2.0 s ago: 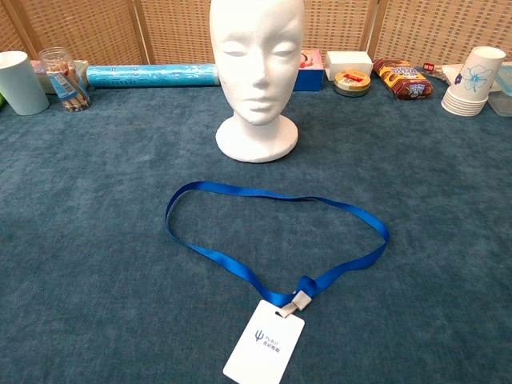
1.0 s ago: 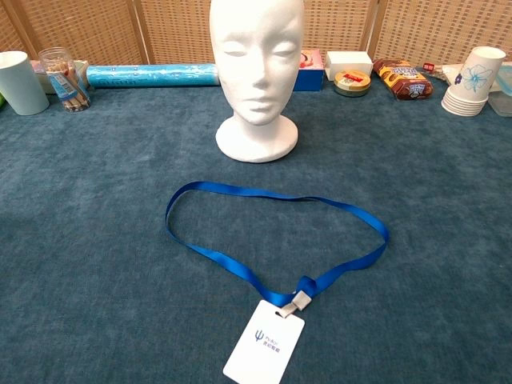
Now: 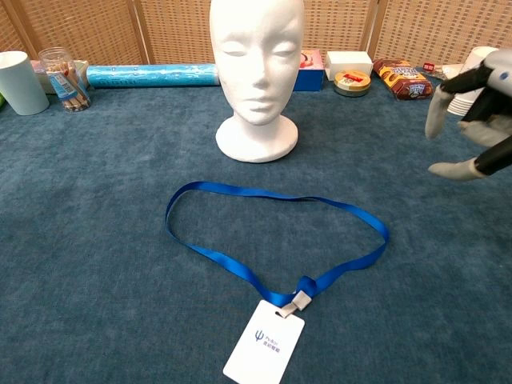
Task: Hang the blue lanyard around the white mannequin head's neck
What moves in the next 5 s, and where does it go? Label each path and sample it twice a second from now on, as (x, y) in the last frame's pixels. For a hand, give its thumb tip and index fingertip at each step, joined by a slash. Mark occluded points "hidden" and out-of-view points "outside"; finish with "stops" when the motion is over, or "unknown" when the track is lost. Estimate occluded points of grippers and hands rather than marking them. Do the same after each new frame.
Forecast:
left robot hand: outside outside outside outside outside outside outside outside (0, 170)/(6, 142) (89, 178)/(96, 154) (149, 193)/(148, 175)
right robot hand: (430, 169)/(430, 136) (373, 198)/(374, 170) (357, 210)/(360, 184) (352, 217)/(354, 194) (350, 214)/(354, 197) (352, 210)/(356, 197) (348, 206)/(353, 199) (345, 203)/(351, 200) (338, 202)/(346, 199) (333, 203)/(340, 201) (334, 210)/(340, 207)

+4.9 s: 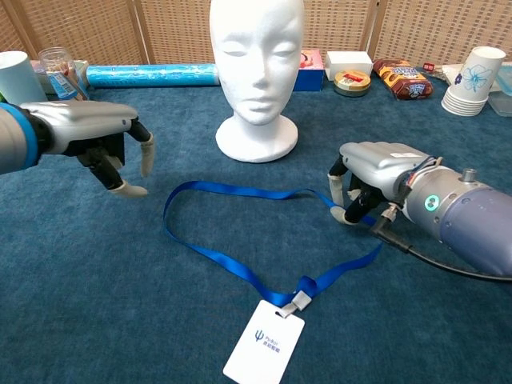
blue lanyard with white badge: (272, 270) (273, 271) (274, 272) (274, 272) (274, 272) (275, 272) (275, 272) (274, 272) (273, 270) (270, 264) (252, 232)
left robot hand: (146, 193)/(146, 174) (162, 195)/(159, 179) (176, 198)/(172, 184) (181, 200)/(174, 188) (178, 200)/(168, 191) (178, 199)/(167, 192) (177, 198)/(168, 192) (176, 194)/(168, 191) (173, 189)/(164, 186) (166, 176)/(154, 174) (128, 113)/(113, 111)
right robot hand: (333, 210)/(339, 206) (339, 213)/(344, 209) (345, 215)/(348, 210) (346, 213)/(349, 208) (347, 212)/(349, 207) (348, 213)/(352, 208) (350, 214)/(354, 209) (350, 213)/(353, 208) (347, 209)/(350, 204) (340, 192)/(343, 187) (330, 134)/(332, 126)

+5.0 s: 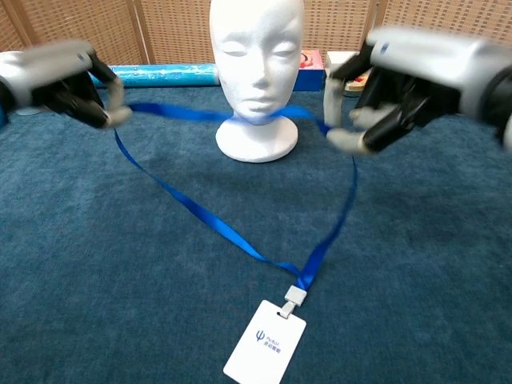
blue lanyard with white badge: (252, 232) (240, 124) (252, 81) (250, 66) (251, 55) (258, 49) (262, 48) (260, 53) (261, 58) (276, 83) (287, 100)
left robot hand: (128, 113)/(113, 111) outside outside outside outside outside outside outside outside outside (132, 0)/(149, 14)
right robot hand: (330, 134)/(332, 126) (366, 7)/(364, 0) outside outside outside outside outside outside outside outside outside

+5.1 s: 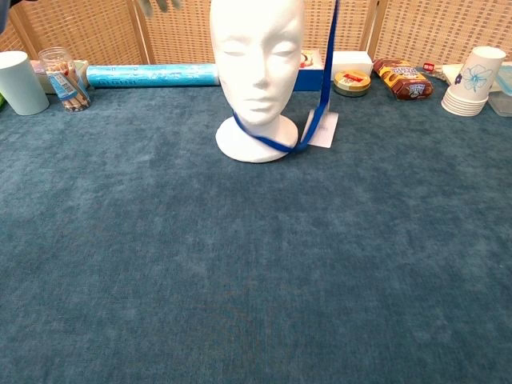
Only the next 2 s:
blue lanyard with white badge: (289, 103) (276, 128) stops
left robot hand: (132, 0)/(149, 14) (128, 1)/(128, 10) (118, 2)/(81, 11) (18, 42)/(24, 22) outside

